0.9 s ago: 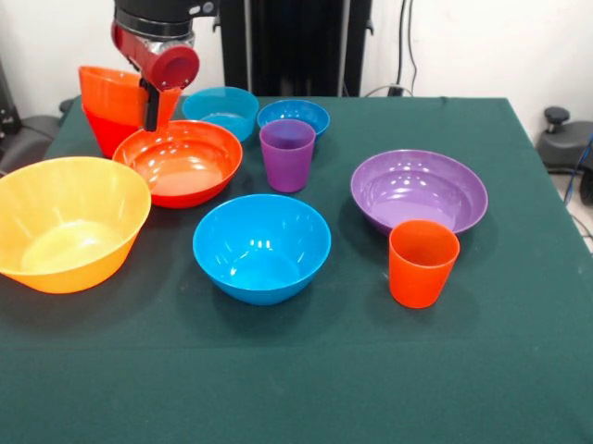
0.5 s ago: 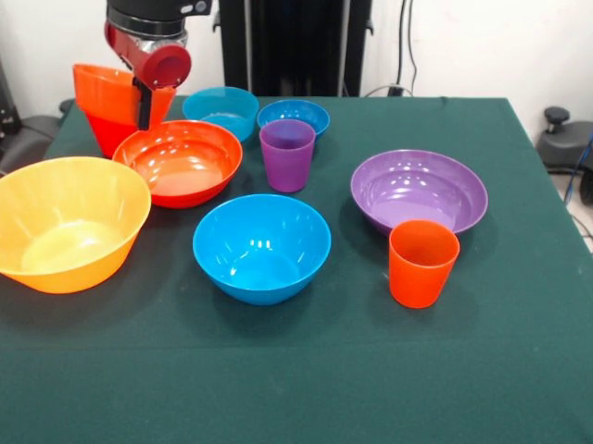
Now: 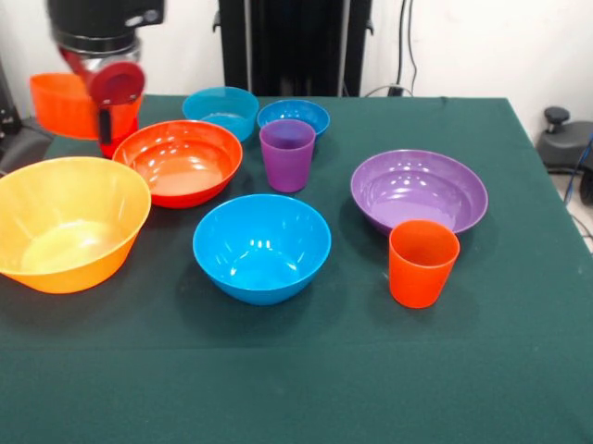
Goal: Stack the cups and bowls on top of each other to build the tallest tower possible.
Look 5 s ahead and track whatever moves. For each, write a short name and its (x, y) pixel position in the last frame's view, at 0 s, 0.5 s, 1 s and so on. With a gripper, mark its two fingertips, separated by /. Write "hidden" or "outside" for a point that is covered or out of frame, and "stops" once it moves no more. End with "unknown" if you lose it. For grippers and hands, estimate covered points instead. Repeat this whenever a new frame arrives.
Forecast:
small orange bowl: (86, 105) (28, 134) (8, 188) (19, 239) (32, 277) (53, 305) (81, 330) (110, 342) (134, 358) (145, 367) (145, 367)
gripper: (100, 143)/(100, 143) (28, 171)/(28, 171) (20, 229)/(20, 229) (40, 286)/(40, 286) (55, 318)/(55, 318) (81, 346)/(81, 346) (119, 369)/(119, 369) (150, 381)/(150, 381) (177, 391)/(151, 365) (160, 356)/(133, 329) (141, 296)/(113, 267)

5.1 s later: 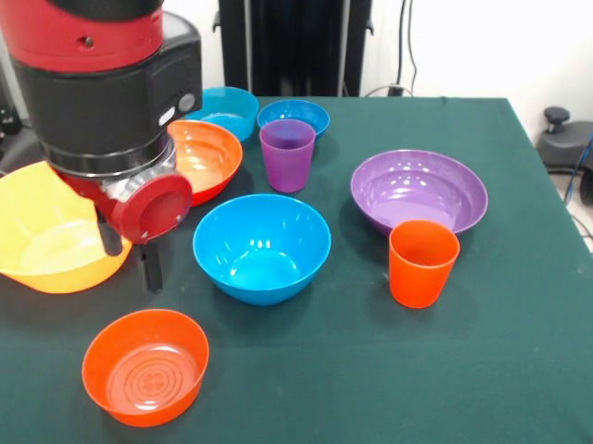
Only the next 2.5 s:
gripper: (142, 293)/(114, 265) (188, 281)/(161, 253) (272, 252)/(246, 225) (299, 199)/(272, 173) (307, 155)/(280, 130) (323, 148)/(297, 127)

